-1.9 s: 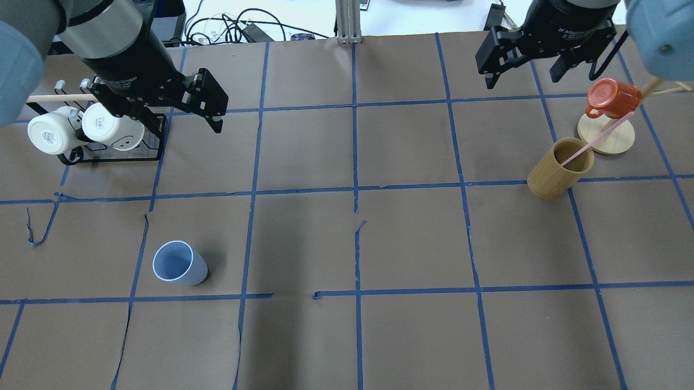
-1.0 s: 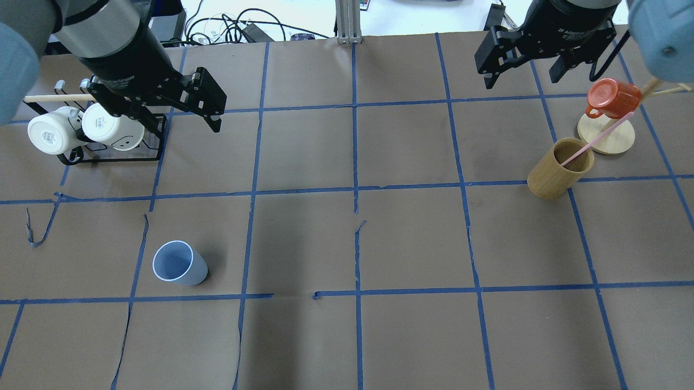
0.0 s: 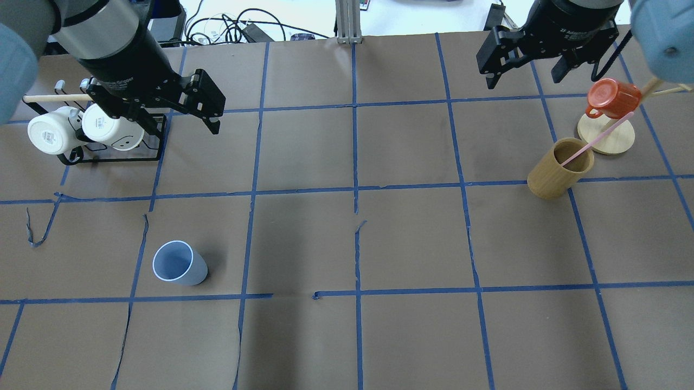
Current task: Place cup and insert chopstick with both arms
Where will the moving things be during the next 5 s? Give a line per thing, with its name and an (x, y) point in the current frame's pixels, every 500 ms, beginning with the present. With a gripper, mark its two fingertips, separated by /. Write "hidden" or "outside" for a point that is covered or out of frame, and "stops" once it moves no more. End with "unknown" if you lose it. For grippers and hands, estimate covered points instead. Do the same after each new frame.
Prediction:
light blue cup: (179, 263) (179, 263) (179, 263) (179, 263) (179, 263) (179, 264) (187, 265) (245, 258) (303, 251) (342, 266) (354, 271)
robot's left gripper: (157, 130)/(215, 129) (156, 131)/(214, 130) (158, 134)/(215, 132) (170, 188)/(221, 187) (170, 242)/(215, 244) (174, 271)/(212, 275) (193, 267)/(196, 267) (221, 222)/(223, 222) (315, 232)/(318, 232) (362, 270)/(364, 270) (363, 273)/(370, 274)
robot's right gripper: (492, 83)/(552, 78) (492, 83)/(552, 78) (492, 83)/(552, 78) (493, 83)/(553, 78) (513, 85)/(569, 69) (554, 100)/(594, 71) (578, 112)/(608, 83) (598, 128)/(612, 95) (614, 142)/(619, 106) (617, 141)/(613, 104) (616, 143)/(609, 105)

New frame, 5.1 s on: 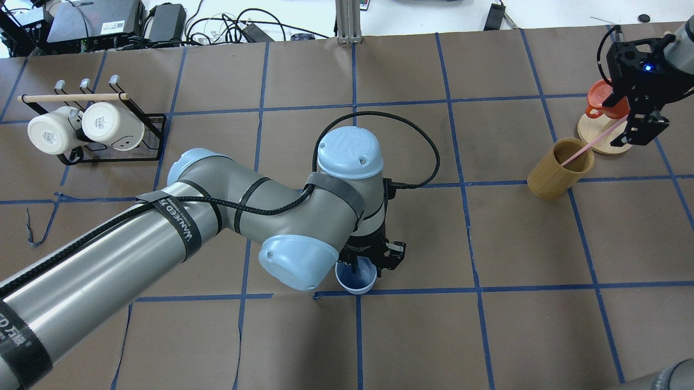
pink chopstick: (589, 145) (589, 146) (588, 150) (588, 153) (588, 156) (596, 151) (601, 135) (555, 129) (458, 157) (392, 221) (376, 252)
robot's left gripper: (358, 268)/(375, 271) (321, 224)/(368, 226) (240, 169)/(294, 166) (183, 129)/(239, 124) (175, 121)/(233, 116) stops
robot's right gripper: (616, 143)/(609, 107) (622, 146)/(616, 115) (621, 139)/(619, 129) (619, 144)/(618, 137) (621, 145)/(620, 142) (634, 140)/(633, 136) (655, 117)/(655, 113) (604, 105)/(606, 101) (459, 157)/(464, 154) (391, 224)/(397, 222) (381, 256)/(387, 254)

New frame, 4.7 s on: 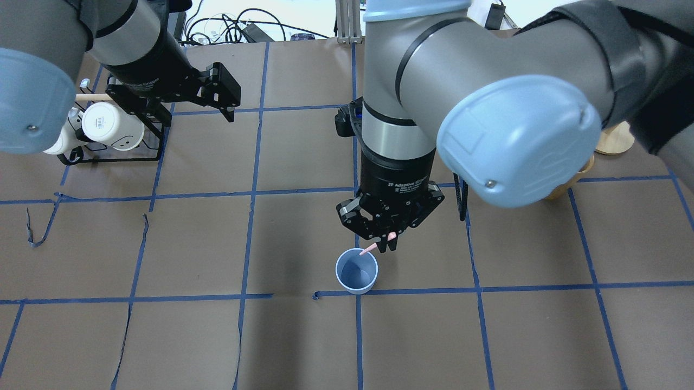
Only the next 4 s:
pink chopstick: (377, 244) (375, 257) (372, 266) (365, 261) (366, 269) (373, 283) stops
robot's right gripper: (383, 246)/(389, 244) (380, 260)/(386, 258) (377, 268)/(382, 266) (369, 263)/(374, 261) (369, 271)/(374, 270) (356, 262)/(377, 256) (356, 192)/(407, 178) (436, 100)/(492, 93) (478, 91)/(537, 87)

